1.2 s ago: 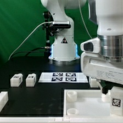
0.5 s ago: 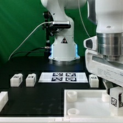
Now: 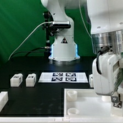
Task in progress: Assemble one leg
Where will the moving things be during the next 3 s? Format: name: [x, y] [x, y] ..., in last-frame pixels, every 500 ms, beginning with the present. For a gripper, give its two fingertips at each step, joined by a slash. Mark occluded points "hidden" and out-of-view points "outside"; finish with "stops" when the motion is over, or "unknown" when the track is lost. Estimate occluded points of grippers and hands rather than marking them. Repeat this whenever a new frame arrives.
gripper: [119, 95]/[117, 100] [121, 94]/[118, 102] [117, 89]/outside [106, 98]/outside [110, 97]/[119, 101] [115, 95]/[112, 100] [117, 92]/[112, 101]

